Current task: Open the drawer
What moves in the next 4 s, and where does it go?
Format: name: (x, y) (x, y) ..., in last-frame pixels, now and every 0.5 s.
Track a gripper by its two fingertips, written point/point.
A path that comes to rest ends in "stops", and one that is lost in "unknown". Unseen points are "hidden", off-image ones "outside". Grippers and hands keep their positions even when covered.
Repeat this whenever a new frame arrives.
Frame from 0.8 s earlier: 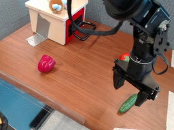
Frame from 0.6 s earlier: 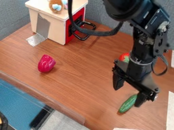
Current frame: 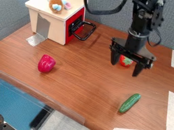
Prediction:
wooden drawer with red front and black handle: (62, 20) (62, 20) (62, 20) (62, 20) (62, 20) (62, 20) (73, 25) (84, 29) (85, 30)
black robot gripper: (113, 64)/(134, 76) (102, 48)/(121, 57) (93, 36)/(109, 44) (85, 33)/(100, 40) (82, 36)/(92, 41) (84, 39)/(90, 41) (97, 44)/(101, 47) (109, 50)/(113, 52) (110, 50)/(114, 53)

